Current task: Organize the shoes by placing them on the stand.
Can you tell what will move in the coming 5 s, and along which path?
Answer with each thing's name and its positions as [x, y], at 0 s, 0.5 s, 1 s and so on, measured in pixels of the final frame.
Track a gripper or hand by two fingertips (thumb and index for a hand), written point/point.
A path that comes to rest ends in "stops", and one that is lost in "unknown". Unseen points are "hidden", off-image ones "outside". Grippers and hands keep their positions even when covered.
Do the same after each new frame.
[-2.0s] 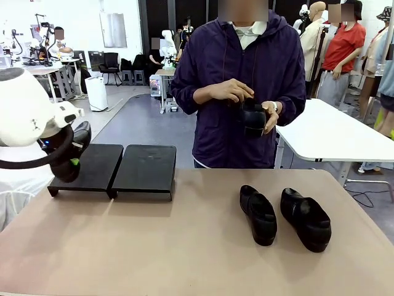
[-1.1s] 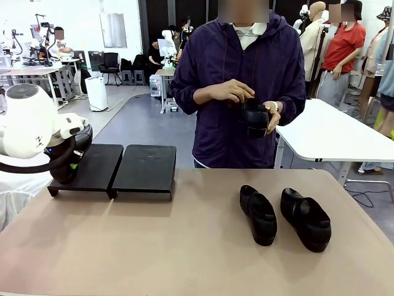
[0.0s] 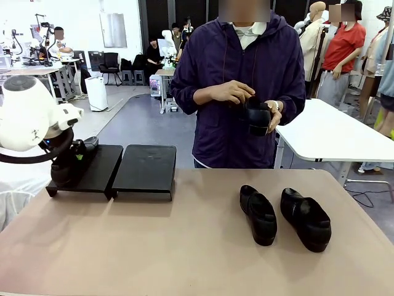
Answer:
black leather shoe: [254, 115] [253, 114] [251, 113] [249, 112] [247, 110] [246, 109] [247, 109] [279, 128] [311, 147] [326, 176] [341, 205]
hand on the left: [244, 97]/[255, 93] [244, 97]/[255, 92] [242, 96]/[253, 92] [220, 122]/[226, 122] [199, 149]/[200, 153] [182, 170]/[179, 178] [183, 170]/[180, 178] [186, 170]/[183, 179] [190, 170]/[186, 179] [192, 170]/[188, 178] [193, 170]/[190, 178]
hand on the right: [267, 105]/[268, 131] [266, 104]/[268, 131] [265, 103]/[267, 131] [262, 101]/[264, 129] [260, 99]/[261, 127] [258, 97]/[260, 125] [260, 97]/[262, 124] [299, 118]/[292, 138] [337, 140]/[322, 151] [351, 172]/[337, 178] [365, 203]/[351, 205]
robot's left gripper: [79, 157]/[58, 154] [49, 142]/[21, 143] outside outside stops
robot's right gripper: outside outside outside outside outside outside outside outside/[365, 196] outside/[366, 196] outside outside

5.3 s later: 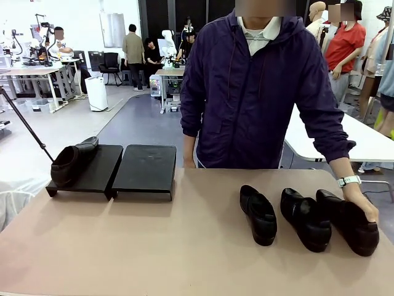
hand on the left: [195, 170]/[191, 178] [191, 170]/[187, 178] [187, 170]/[183, 178] [183, 170]/[180, 179] [183, 170]/[179, 178] [180, 169]/[176, 177] [182, 170]/[178, 178] [184, 171]/[180, 179] [186, 170]/[182, 179] [195, 170]/[191, 179] [202, 171]/[198, 179]
hand on the right: [373, 222]/[360, 221] [333, 204]/[326, 207] [293, 187]/[292, 193] [260, 173]/[263, 181] [254, 173]/[257, 181] [253, 172]/[256, 181] outside outside outside outside outside
robot's right gripper: outside outside outside [332, 210]/[301, 204] [312, 211]/[283, 206] [283, 197]/[256, 192] [264, 208]/[238, 204] [260, 218]/[234, 214] [254, 219]/[240, 217] [248, 219]/[247, 218] [250, 218]/[249, 217]

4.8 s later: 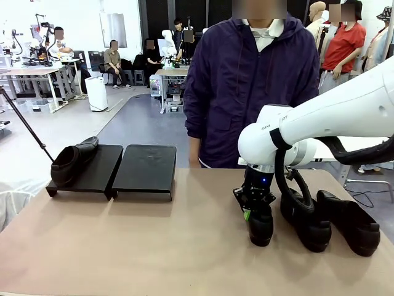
black leather shoe: [258, 215] [270, 205] [297, 210] [295, 214] [259, 218] [204, 222] [192, 235] [186, 241] [183, 243] stops
hand on the left: [200, 170]/[196, 179] [201, 171]/[198, 179] [196, 170]/[193, 179] [192, 170]/[188, 179] [191, 170]/[188, 179] outside outside outside outside outside outside
robot's right gripper: [248, 219]/[247, 219] [263, 206]/[262, 206] [287, 203]/[286, 202] [289, 210]/[288, 210] [243, 219]/[242, 219] [190, 225]/[188, 225] [179, 241]/[177, 241] [172, 245]/[171, 245] [174, 245]/[164, 245] [185, 208]/[156, 206] [286, 197]/[251, 184]

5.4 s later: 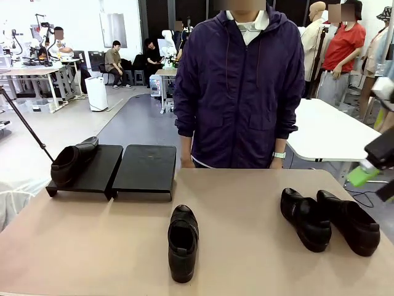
robot's left gripper: outside outside outside outside [83, 178]/[55, 175] [147, 215]/[118, 208] [142, 208]/[112, 202] [167, 220]/[136, 219] [179, 234]/[148, 233] [180, 249]/[148, 247] [180, 249]/[152, 247]
robot's right gripper: [377, 199]/[351, 183] [383, 205]/[355, 190] stops

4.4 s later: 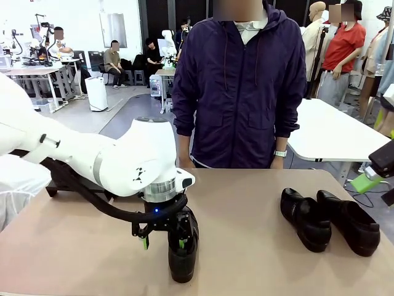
black leather shoe: [183, 243] [183, 243] [182, 243] [181, 243] [178, 225] [172, 186] [171, 190] [147, 164] [115, 152] [89, 163] [83, 162]
hand on the left: [195, 168]/[190, 176] [195, 168]/[191, 177] [197, 169]/[192, 178] [198, 170]/[194, 178] [200, 170]/[196, 179] [204, 170]/[200, 178] [202, 169]/[199, 177] [198, 168]/[194, 177] [195, 168]/[191, 177] stops
hand on the right: [270, 170]/[274, 179] [271, 172]/[275, 181] [273, 174]/[277, 183] [275, 176]/[279, 185] [276, 176]/[280, 185] [278, 175]/[281, 184] [275, 175]/[278, 183] [271, 175]/[274, 184] [268, 175]/[272, 184] stops
robot's left gripper: [181, 247]/[150, 245] [180, 249]/[150, 246] [174, 249]/[158, 248] [168, 249]/[167, 249] [167, 234]/[166, 234] [157, 189]/[156, 189] [159, 194]/[158, 194] [153, 165]/[152, 165] [75, 168]/[74, 168] [61, 173]/[60, 173] [67, 168]/[66, 168]

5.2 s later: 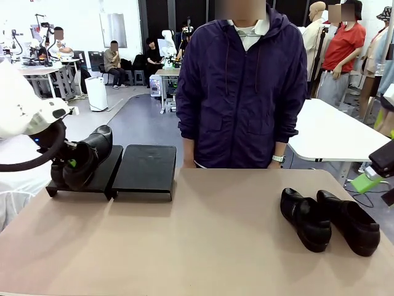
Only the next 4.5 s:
black leather shoe: [87, 158] [92, 155] [96, 156] [97, 160] stops
hand on the right: [267, 173]/[270, 182] [265, 172]/[269, 180] [263, 170]/[267, 179] [260, 170]/[264, 178] [259, 170]/[263, 179] [259, 171]/[263, 179] [261, 172]/[265, 181] [263, 173]/[267, 182] stops
robot's left gripper: [74, 164]/[73, 164] [78, 162]/[77, 162] [83, 164]/[82, 164] [87, 166]/[81, 167] [92, 162]/[76, 162] [91, 138]/[68, 140] [44, 147]/[26, 155] [6, 176]/outside [15, 170]/outside [14, 168]/outside

